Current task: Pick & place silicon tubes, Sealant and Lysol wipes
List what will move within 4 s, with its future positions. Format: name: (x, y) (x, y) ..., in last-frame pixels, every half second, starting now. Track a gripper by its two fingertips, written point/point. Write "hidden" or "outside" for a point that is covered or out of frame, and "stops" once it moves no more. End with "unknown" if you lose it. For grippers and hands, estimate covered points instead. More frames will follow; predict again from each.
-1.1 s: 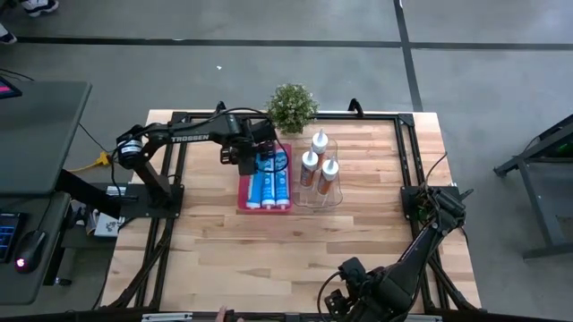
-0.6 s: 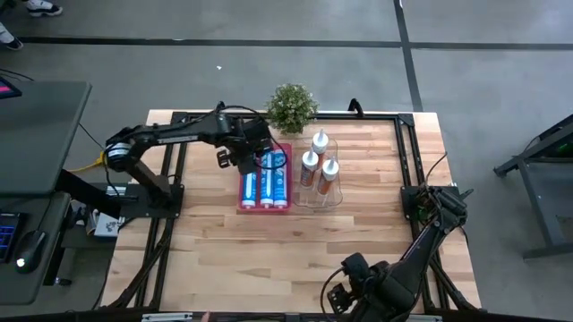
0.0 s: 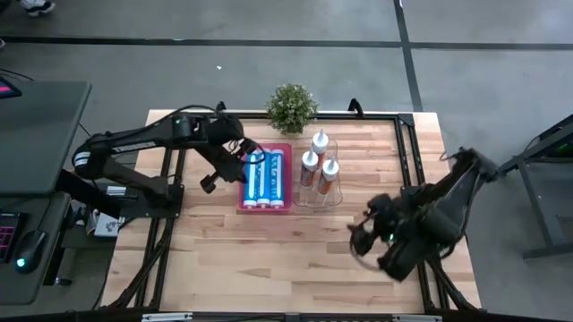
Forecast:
robot's left gripper: (246, 181)/(246, 181) (242, 190)/(242, 190) (236, 189)/(236, 189) (239, 195)/(239, 195) (239, 185)/(239, 185) (234, 184)/(234, 184) (230, 185)/(230, 185) (227, 188)/(227, 188) (232, 194)/(232, 194)
robot's right gripper: (347, 226)/(363, 214) (360, 181)/(369, 172) (374, 163)/(380, 158) (371, 169)/(375, 166) (371, 160)/(373, 156) (384, 154)/(384, 147) stops

